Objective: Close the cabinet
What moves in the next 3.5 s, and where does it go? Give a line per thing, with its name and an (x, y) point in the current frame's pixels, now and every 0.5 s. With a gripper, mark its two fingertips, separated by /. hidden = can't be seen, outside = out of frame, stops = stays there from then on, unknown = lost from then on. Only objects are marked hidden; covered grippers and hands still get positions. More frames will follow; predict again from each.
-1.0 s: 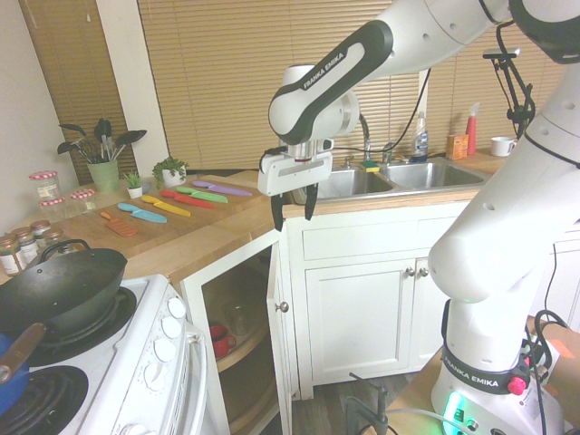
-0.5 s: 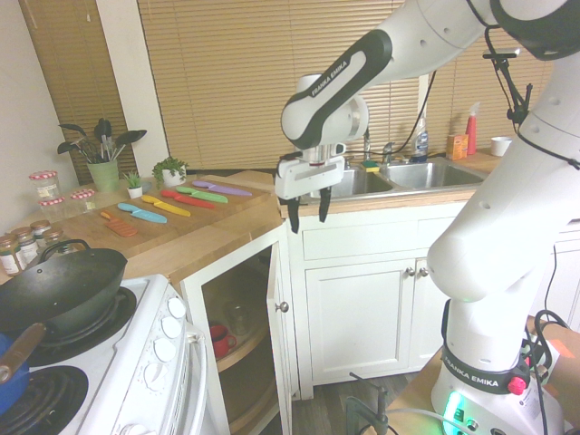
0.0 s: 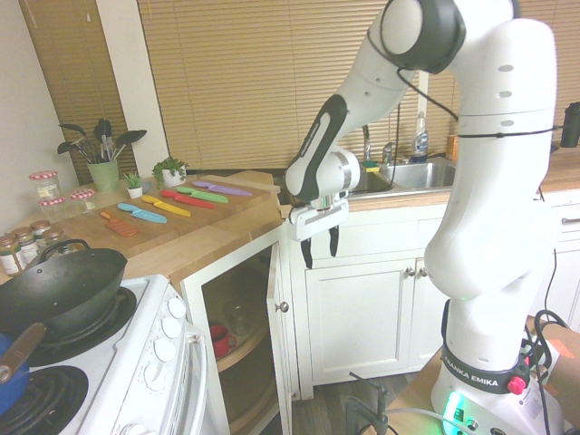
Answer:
white cabinet door with silver knob: (281, 343) (281, 343) (281, 343) (281, 343) (281, 343) (281, 343) (268, 346) (254, 344)
robot gripper: (310, 269)/(333, 256) (296, 280)/(318, 269) (293, 287)/(315, 276) (293, 289)/(309, 280) (298, 287)/(306, 282) (296, 287)/(299, 285) (260, 287)/(264, 285) (235, 283)/(239, 281)

